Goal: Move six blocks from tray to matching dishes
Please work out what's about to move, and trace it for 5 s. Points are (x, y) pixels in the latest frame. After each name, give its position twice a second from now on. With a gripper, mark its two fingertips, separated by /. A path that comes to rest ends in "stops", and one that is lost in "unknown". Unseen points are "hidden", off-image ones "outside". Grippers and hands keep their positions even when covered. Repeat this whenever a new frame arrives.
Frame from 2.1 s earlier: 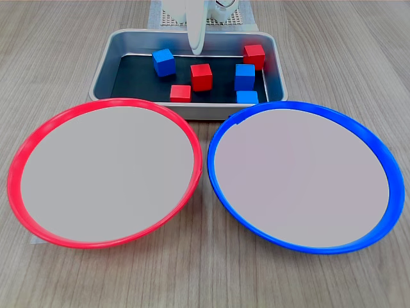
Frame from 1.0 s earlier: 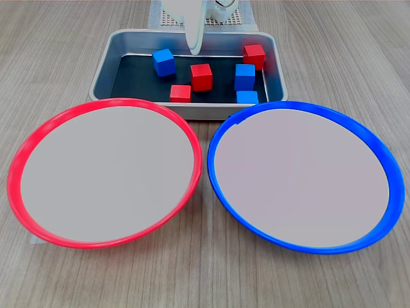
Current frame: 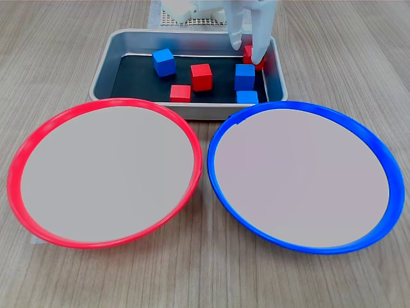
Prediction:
red block: (254, 57) (253, 58) (243, 50) (146, 121) (116, 188) (113, 201) (113, 201) (113, 201) (113, 202) (111, 205) (111, 205)
red block: (181, 98) (181, 98) (181, 98) (181, 98) (181, 98) (181, 98) (179, 91) (165, 86) (131, 168) (120, 176) (120, 176)
blue block: (245, 78) (245, 78) (245, 78) (242, 87) stops
white robot gripper: (236, 49)/(256, 64) (242, 60)/(260, 73) (233, 53)/(247, 65) (142, 120)/(138, 135) (123, 77)/(136, 85) (154, 79)/(189, 85) (163, 90)/(198, 96) (149, 78)/(180, 88) (116, 113)/(151, 119) (157, 47)/(170, 52) (170, 41)/(195, 58)

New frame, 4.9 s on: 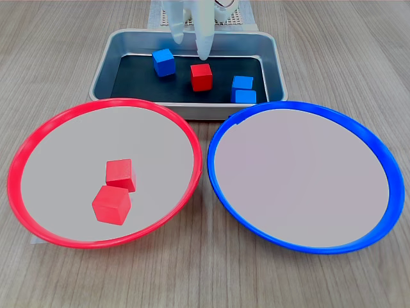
red block: (111, 205) (111, 205) (111, 205) (111, 205) (111, 205) (111, 205) (111, 205) (109, 206) (104, 210) stops
red block: (120, 176) (120, 176) (120, 176) (120, 176) (120, 176) (120, 176) (120, 176) (119, 179) (115, 187) stops
red block: (201, 78) (201, 78) (201, 78) (201, 78) (201, 78) (201, 78) (202, 74) (182, 92) (128, 151) (117, 163) (117, 163)
blue block: (164, 63) (164, 62) (165, 60) (297, 119) (291, 190) stops
white robot gripper: (179, 43)/(203, 60) (154, 43)/(175, 58) (156, 58)/(169, 70) (282, 116)/(304, 134) (231, 78)/(241, 86) (183, 56)/(187, 64) (189, 62)/(198, 80) (176, 77)/(179, 91) (143, 107)/(139, 121) (180, 77)/(192, 93) (212, 74)/(244, 84)

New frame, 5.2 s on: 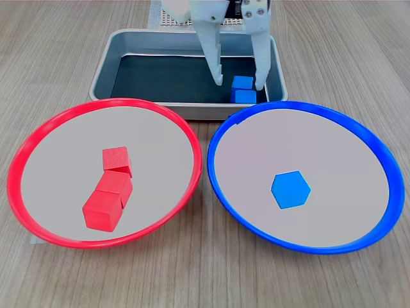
blue block: (242, 89) (260, 93) (312, 143) (321, 200) (321, 200) (321, 200) (321, 200) (320, 201) stops
blue block: (245, 102) (245, 102) (245, 102) (245, 102) (245, 102) (242, 92) (263, 100) (304, 163) (312, 173) stops
white robot gripper: (219, 85)/(259, 90) (245, 98)/(277, 102) (279, 108)/(314, 114) (248, 97)/(282, 99) (215, 88)/(257, 89) (221, 93)/(257, 95) (245, 86)/(283, 93) (254, 87)/(287, 91) (216, 38)/(216, 36) (201, 50)/(199, 43) (200, 54)/(197, 48)

